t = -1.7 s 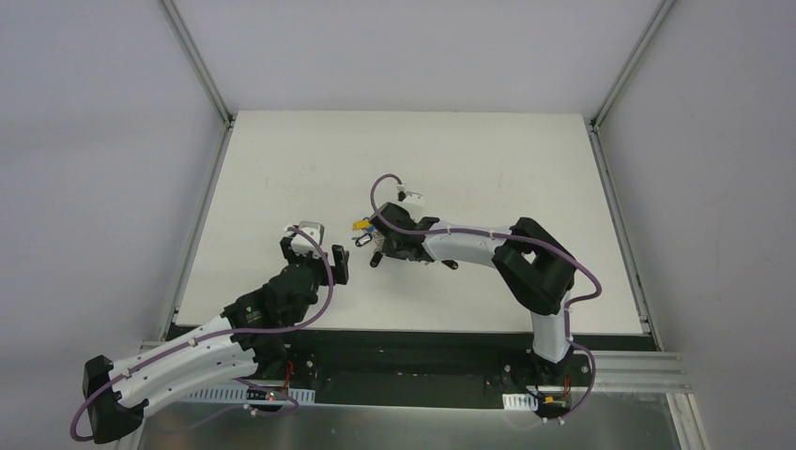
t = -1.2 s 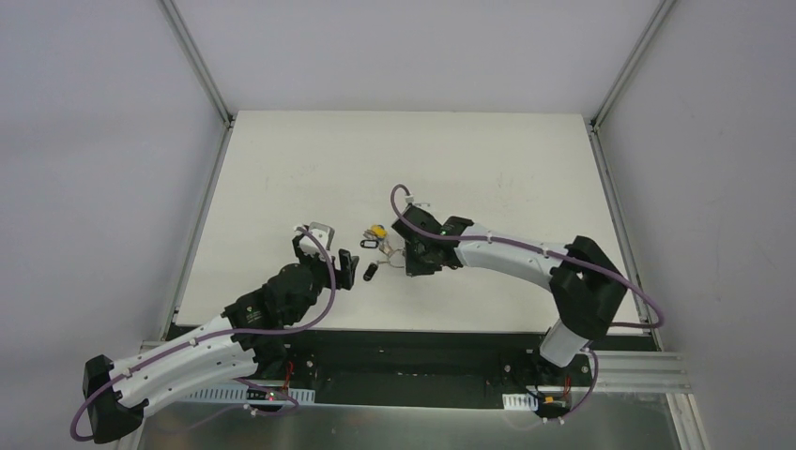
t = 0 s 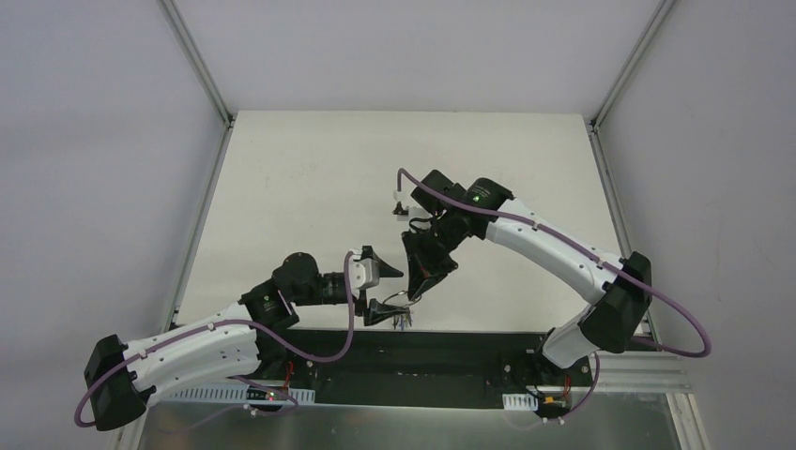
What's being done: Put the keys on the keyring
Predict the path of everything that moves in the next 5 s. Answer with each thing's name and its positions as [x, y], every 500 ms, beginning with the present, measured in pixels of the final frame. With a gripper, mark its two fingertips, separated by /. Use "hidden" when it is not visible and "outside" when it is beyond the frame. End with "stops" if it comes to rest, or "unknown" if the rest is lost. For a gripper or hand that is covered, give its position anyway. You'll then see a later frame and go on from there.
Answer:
large keyring with tagged keys: [400, 311] [400, 309] [400, 306] [396, 299] [390, 285] [383, 272] [373, 264] stops
robot's left gripper: [404, 277]/[408, 307] [408, 285]/[409, 300] [409, 294]/[409, 294] [404, 284]/[404, 284] [399, 264]/[399, 264] [389, 251]/[389, 251] [375, 244]/[375, 244] [370, 244]/[370, 244] stops
robot's right gripper: [412, 296]/[412, 296] [409, 297]/[409, 297] [409, 297]/[409, 297] [397, 286]/[411, 284] [412, 266]/[427, 259] [411, 250]/[424, 242] [431, 251]/[444, 251] [434, 258]/[443, 255] stops

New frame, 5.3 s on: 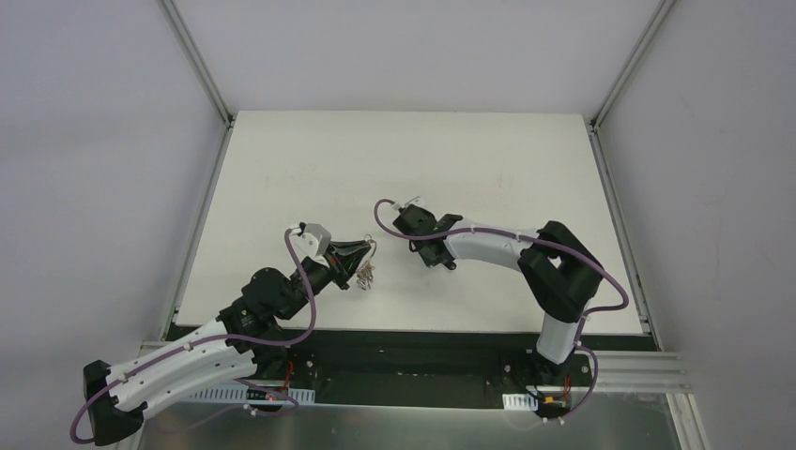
single key with black tag: [444, 262] [439, 264] [423, 275] [426, 287] [434, 298] [439, 305] stops
robot's right gripper: [439, 255]/[439, 255] [434, 254]/[434, 254] [415, 268]/[415, 268] [438, 286]/[438, 286] [442, 289]/[444, 288] [438, 288]/[446, 286] [430, 292]/[441, 289] [434, 292]/[446, 289] [443, 290]/[449, 288] stops

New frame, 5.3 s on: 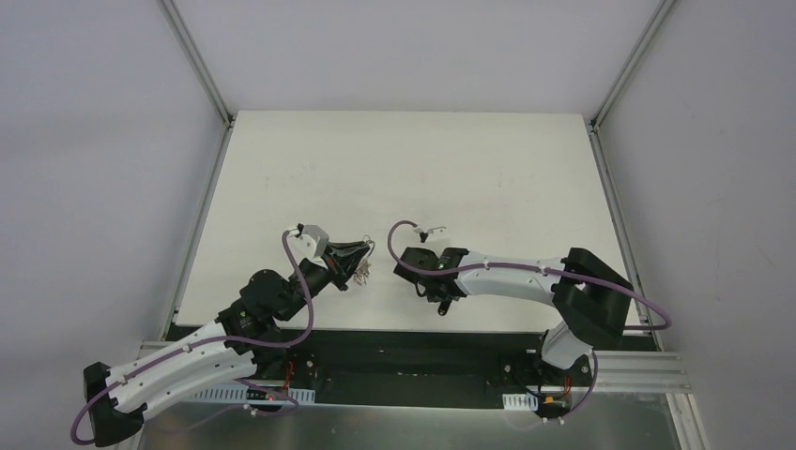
large keyring with tagged keys: [362, 262] [366, 266] [366, 266] [364, 264] [366, 265] [367, 269] [371, 277] stops
single key with black tag: [443, 305] [444, 305] [450, 306] [461, 308] hidden [421, 287] [398, 285] [388, 280] [384, 274] [381, 274] [375, 271]
robot's left gripper: [367, 243]/[367, 243] [367, 243]/[367, 243] [368, 244]/[368, 244] [368, 244]/[368, 244] [368, 244]/[368, 244] [369, 247]/[369, 247] [373, 254]/[373, 254] [378, 260]/[378, 260] stops
robot's right gripper: [440, 291]/[448, 290] [445, 294]/[453, 292] [452, 293]/[456, 293] [459, 293]/[459, 293] [443, 278]/[443, 278] [422, 282]/[422, 282] [397, 275]/[397, 275] [386, 262]/[386, 262] [383, 261]/[383, 261] stops

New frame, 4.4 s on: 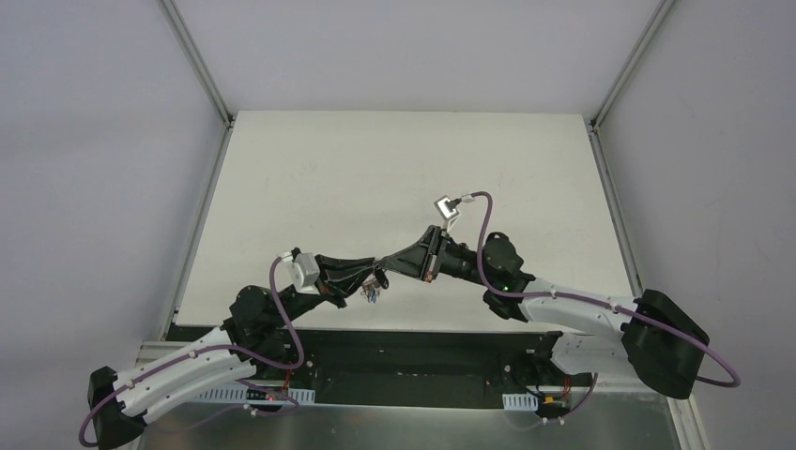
large keyring with tagged keys: [372, 283] [369, 282] [371, 282] [369, 280] [371, 279] [373, 278] [377, 278] [381, 275] [383, 271] [380, 263] [381, 259]
single key with black tag: [382, 275] [376, 271] [374, 269] [373, 269] [372, 269] [371, 270] [374, 267] [381, 261] [384, 261] [387, 262] [396, 258]
robot's left gripper: [377, 261]/[377, 261] [377, 259]/[377, 259] [376, 258]/[376, 258] [376, 256]/[376, 256] [376, 256]/[376, 256] [382, 259]/[382, 259] [382, 259]/[382, 259] [386, 257]/[390, 264] [386, 259]/[386, 259] [381, 256]/[381, 256] [380, 237]/[380, 237]
robot's right gripper: [380, 262]/[380, 262] [379, 261]/[379, 261] [379, 259]/[379, 259] [377, 259]/[377, 259] [378, 258]/[378, 258] [374, 250]/[374, 250] [377, 248]/[377, 248] [385, 249]/[385, 249] [391, 252]/[391, 252] [412, 267]/[411, 265] [424, 270]/[430, 268]

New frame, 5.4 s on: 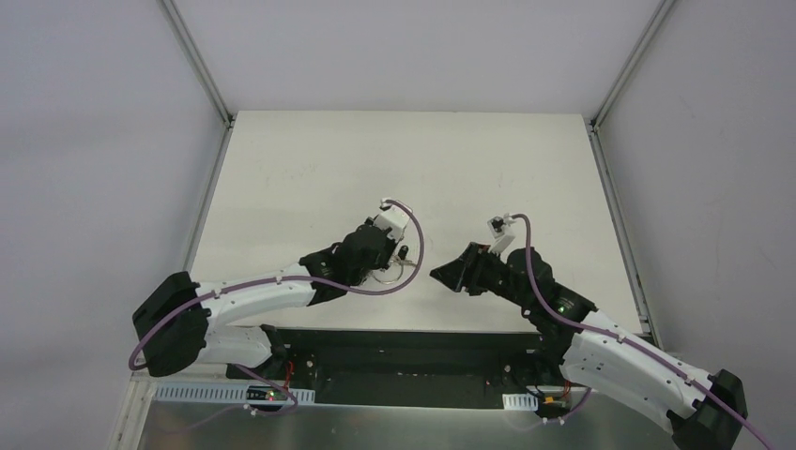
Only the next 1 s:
robot's left gripper: [390, 235]/[393, 238] [389, 221]/[410, 235] [366, 212]/[400, 233]
robot's right gripper: [432, 271]/[444, 272] [437, 267]/[460, 271] [438, 235]/[470, 241]

